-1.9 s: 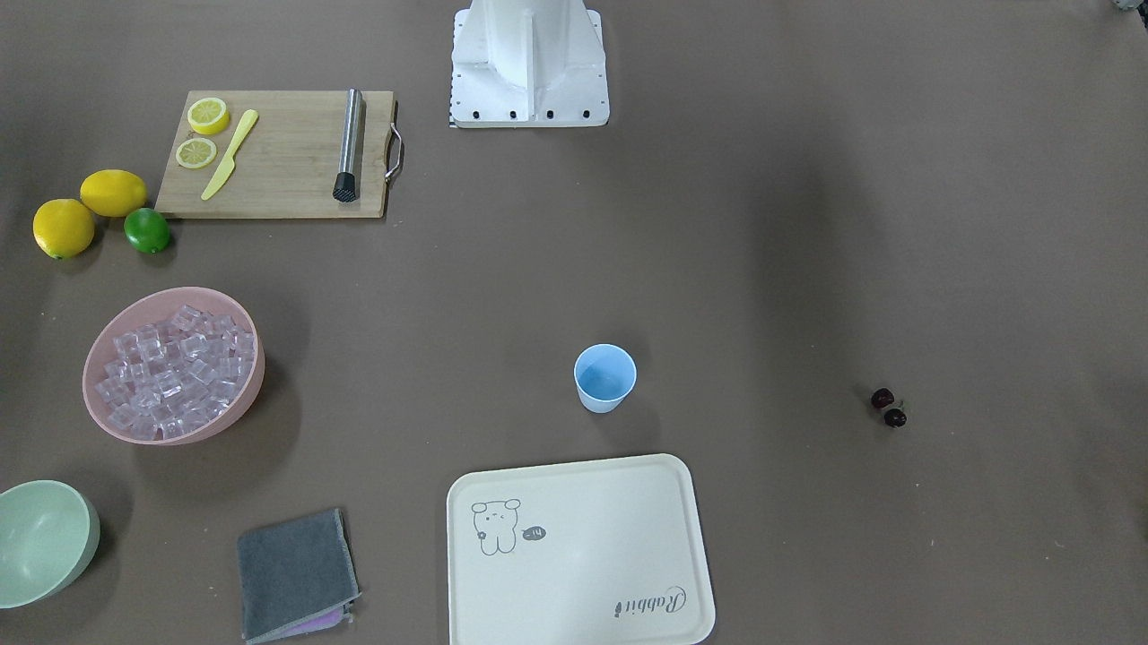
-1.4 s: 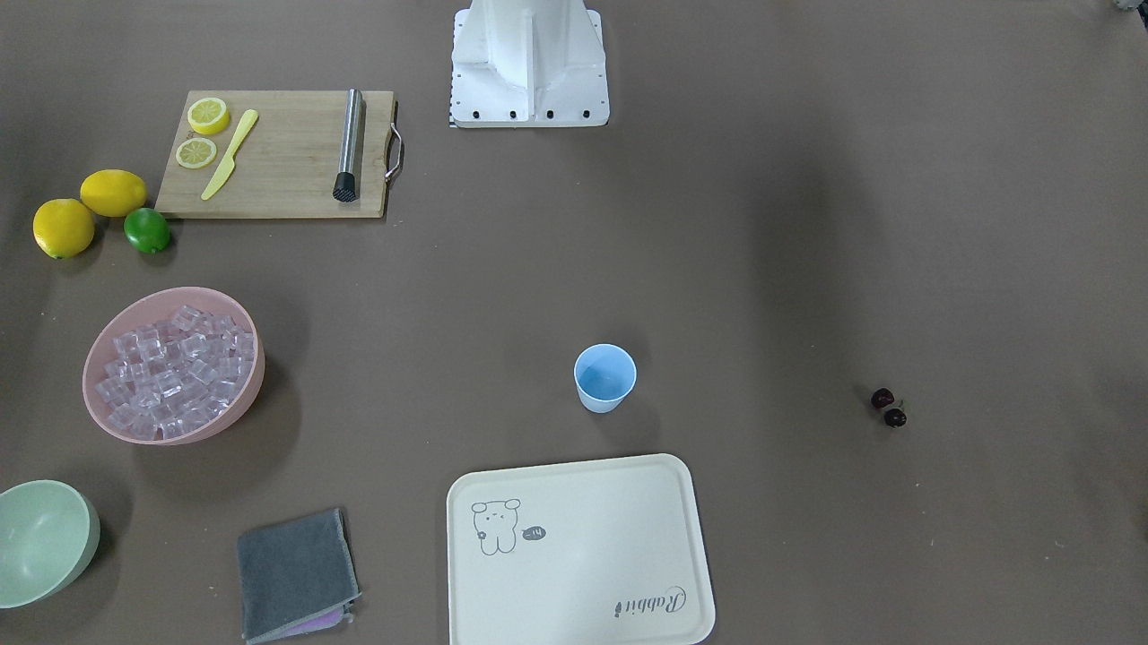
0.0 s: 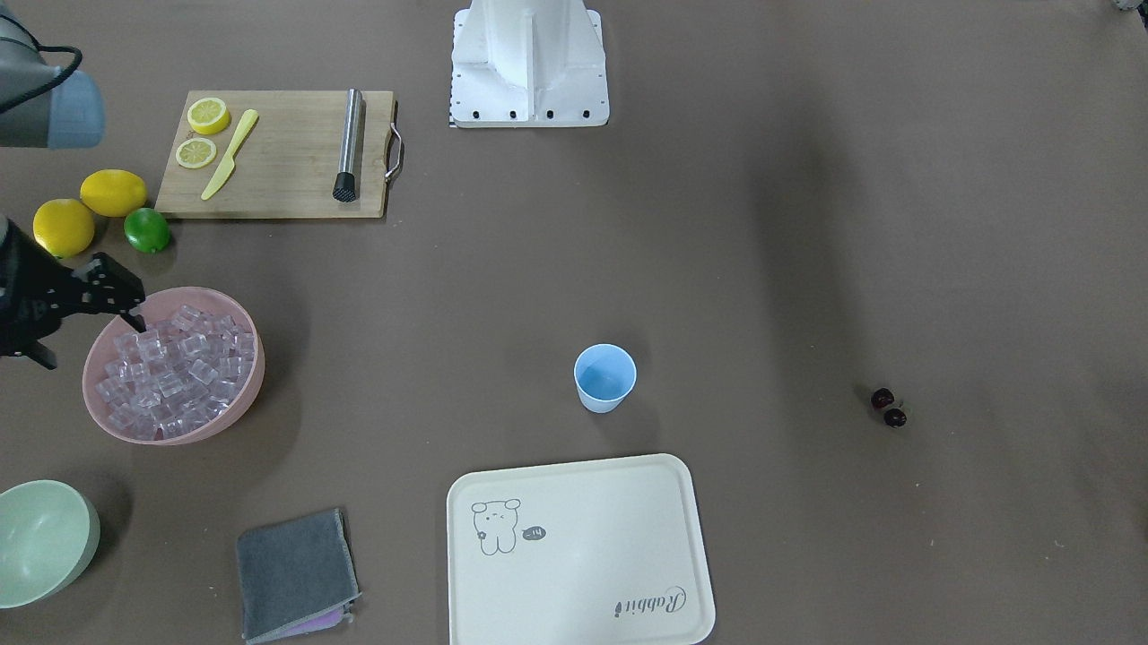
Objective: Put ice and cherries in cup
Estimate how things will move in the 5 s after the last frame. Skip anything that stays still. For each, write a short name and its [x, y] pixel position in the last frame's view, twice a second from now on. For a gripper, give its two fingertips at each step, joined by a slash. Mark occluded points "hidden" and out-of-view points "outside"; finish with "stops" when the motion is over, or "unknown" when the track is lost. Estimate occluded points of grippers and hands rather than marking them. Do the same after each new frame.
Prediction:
clear ice cube: [188, 348] [188, 348] [188, 348] [188, 348] [188, 348] [188, 348] [188, 348] [187, 349] [185, 351] [197, 352] [310, 341]
robot's right gripper: [135, 329]/[53, 362] [193, 334]/[123, 364] [208, 337]/[154, 360] [204, 343]/[168, 359] [205, 343]/[172, 358] [205, 344]/[180, 356] [198, 347]/[182, 354] [199, 345]/[167, 360] [195, 349]/[166, 362] [196, 352]/[175, 361] [259, 355]/[238, 362]

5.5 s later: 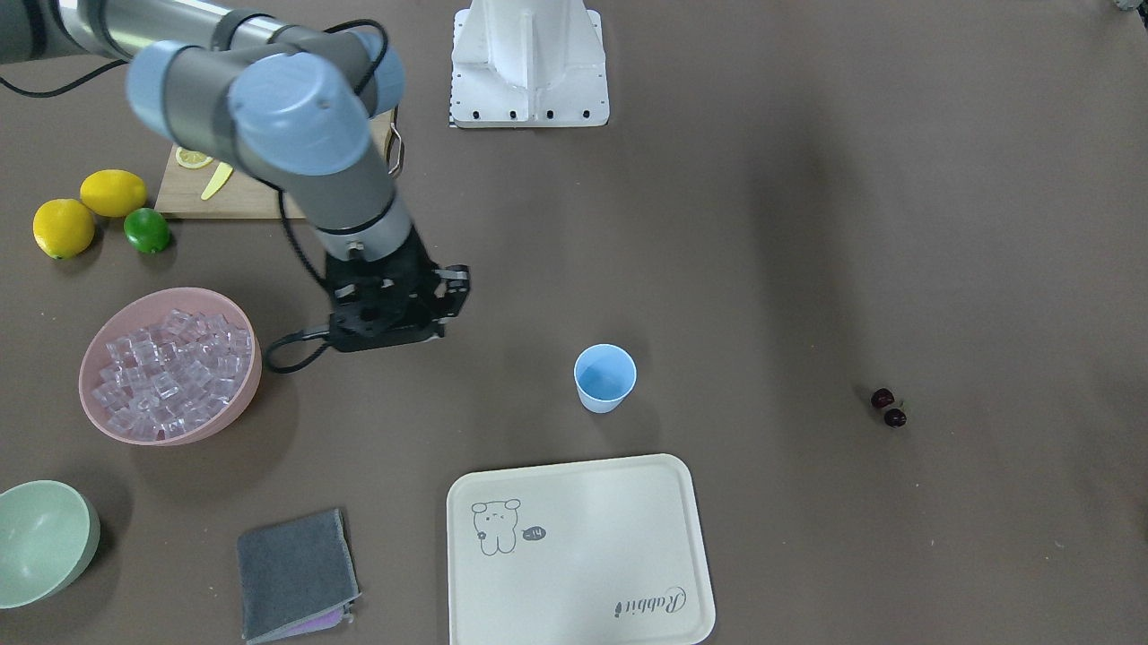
clear ice cube: [432, 330] [505, 340] [577, 350] [609, 369] [603, 387] stops
robot's right gripper: [466, 330]/[444, 333] [597, 344]/[575, 344] [622, 359]/[601, 359] [633, 357]/[593, 357] [555, 321]/[482, 333] [324, 340]/[247, 359] [191, 346]/[112, 366] [176, 349]/[107, 365] [177, 350]/[121, 364] [174, 350]/[133, 361] [171, 350]/[134, 360]

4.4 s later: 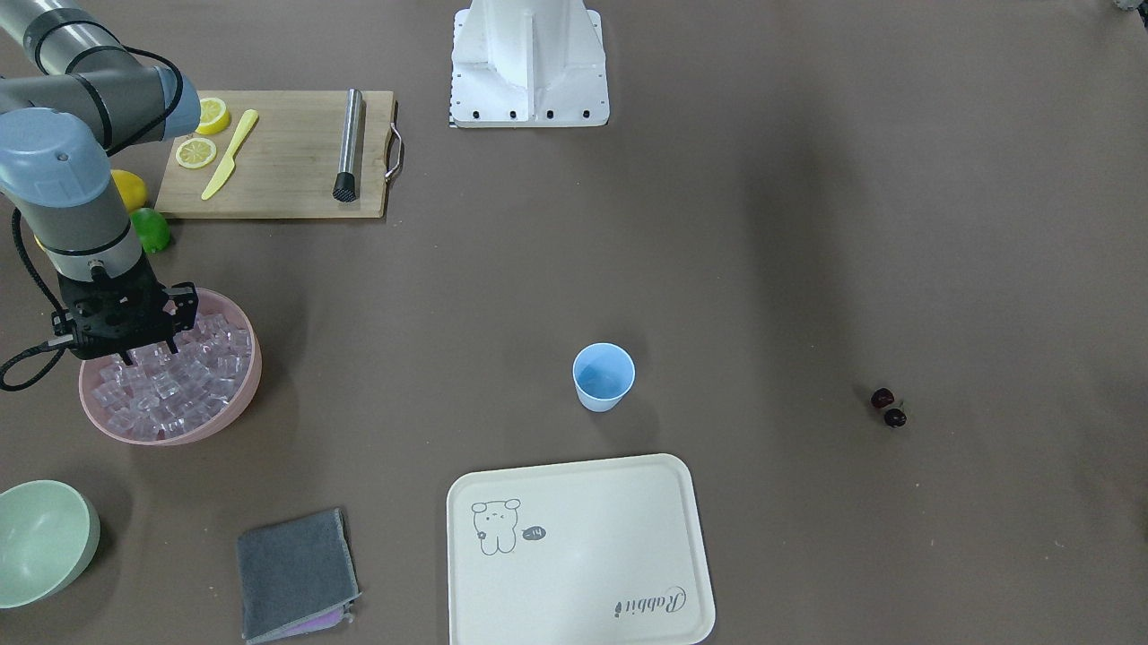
clear ice cube: [149, 353] [150, 354] [172, 351] [236, 339] [309, 329] [449, 338] [588, 347] [605, 360] [607, 373] stops
robot's right gripper: [174, 350]/[132, 361] [172, 350]/[133, 360] [162, 353]/[140, 359] [167, 348]/[145, 354] [344, 328]/[323, 332] [594, 313]/[573, 314] [614, 362]/[594, 362] [621, 362]/[600, 363] [625, 351]/[569, 355] [436, 346]/[362, 362] [241, 355]/[160, 379]

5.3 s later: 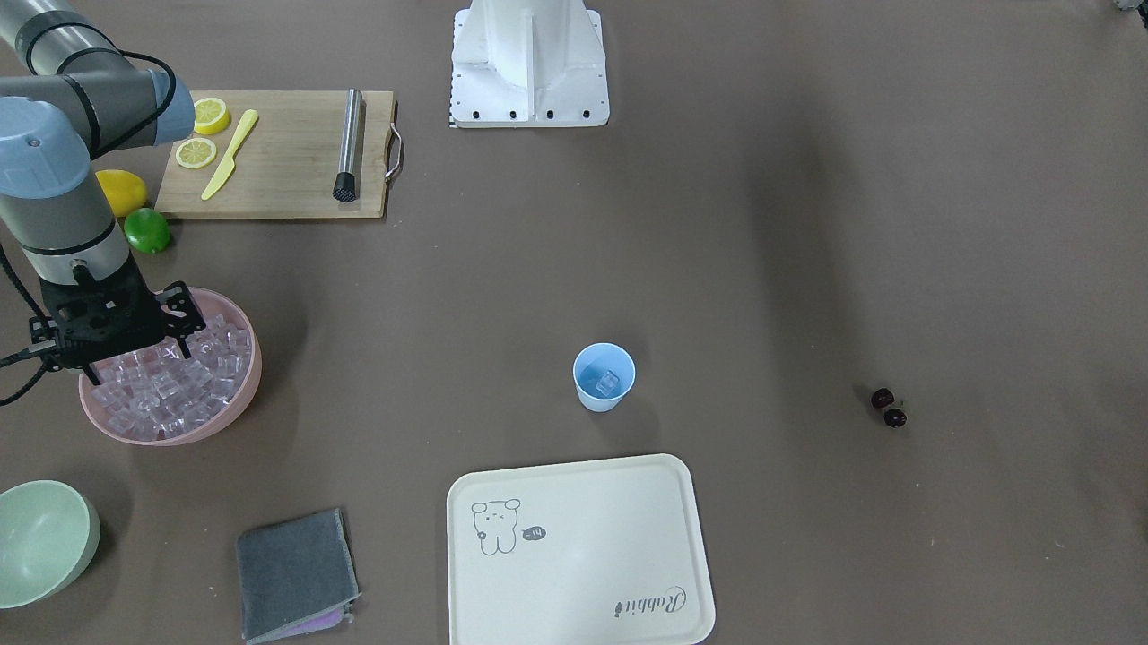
clear ice cube: [138, 374] [138, 374] [138, 374] [138, 374] [141, 373] [144, 371] [183, 363] [229, 355] [384, 331] [470, 341] [553, 354]
robot's right gripper: [187, 356]/[104, 380] [162, 360]/[82, 384] [170, 362]/[106, 383] [156, 366]/[116, 379] [162, 365]/[125, 377] [161, 367]/[131, 376] [158, 368]/[135, 375] [249, 357]/[227, 365] [453, 320]/[432, 324] [574, 331]/[553, 334] [609, 354]/[588, 356]

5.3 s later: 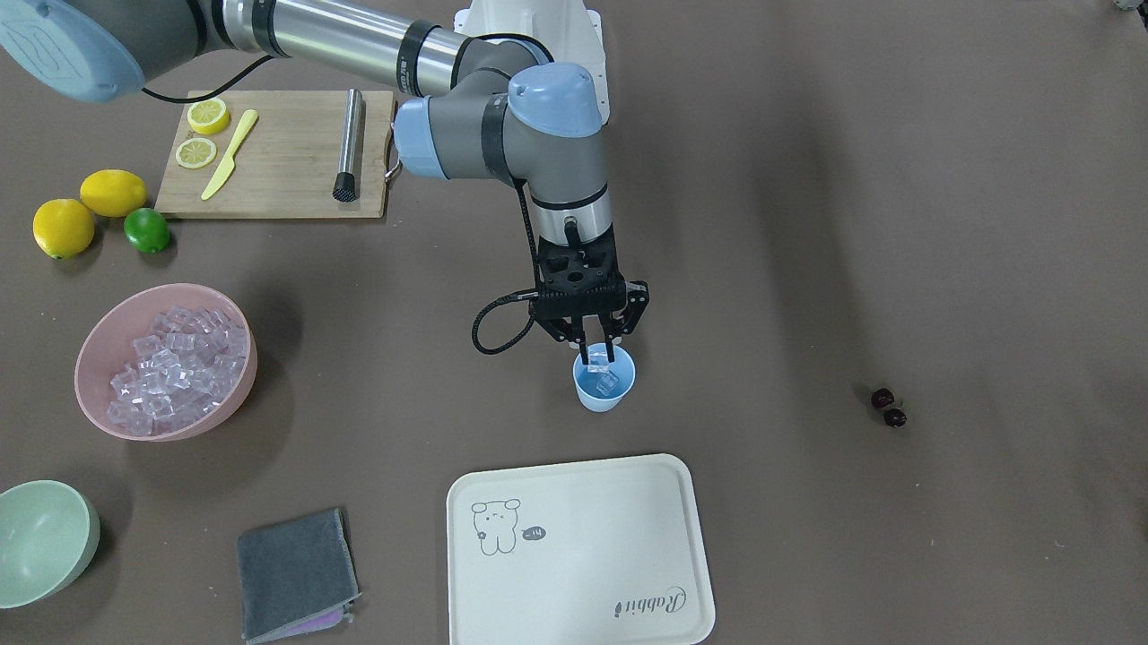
robot's left gripper: outside outside outside [1087, 370]/[1009, 353] [1045, 398]/[968, 386] [990, 411]/[917, 402] [955, 401]/[886, 391] [933, 401]/[869, 392] [939, 404]/[876, 403] [944, 411]/[882, 412] [920, 411]/[864, 409]
robot's right gripper: [611, 361]/[590, 363] [633, 347]/[568, 356] [480, 387]/[402, 397] [159, 443]/[66, 458] outside outside outside outside outside outside outside

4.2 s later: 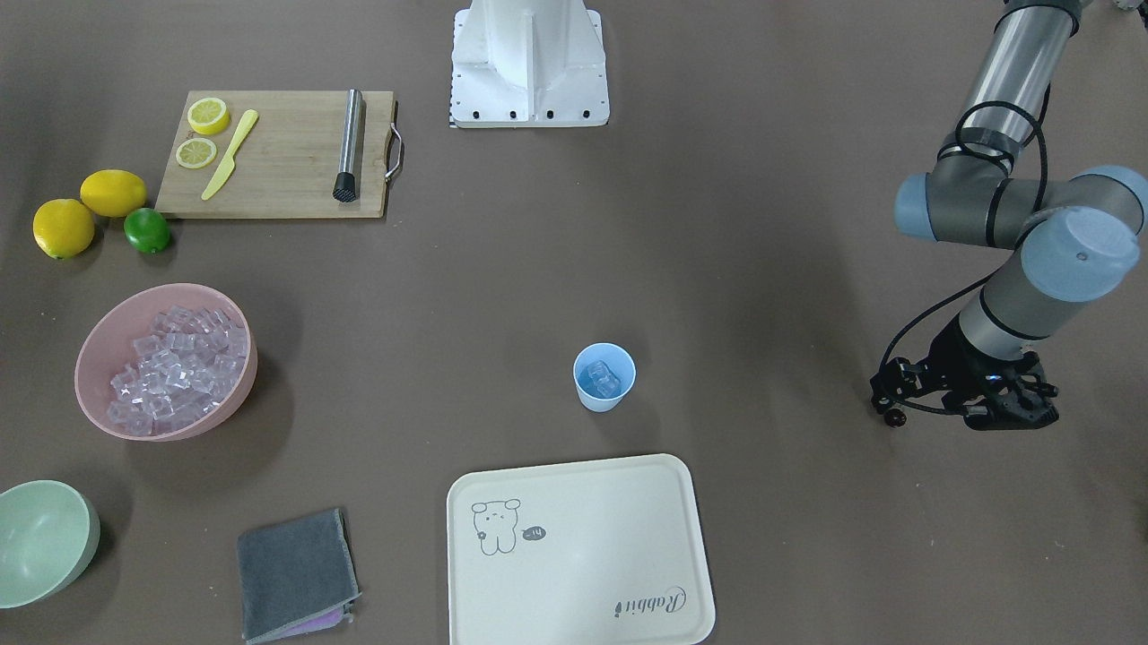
pair of dark cherries: [888, 408] [888, 408] [887, 411] [883, 420] [879, 429] [823, 435] [725, 412] [621, 379] [607, 359] [602, 361] [601, 373]
robot's left gripper: [942, 406]/[879, 406] [940, 414]/[881, 414] [912, 409]/[857, 406] [888, 408]/[864, 407] [892, 418]/[873, 415] [849, 428]/[829, 428] [721, 410]/[701, 412] [632, 366]/[612, 369] [613, 343]/[593, 346] [626, 338]/[581, 345] [742, 339]/[676, 347]

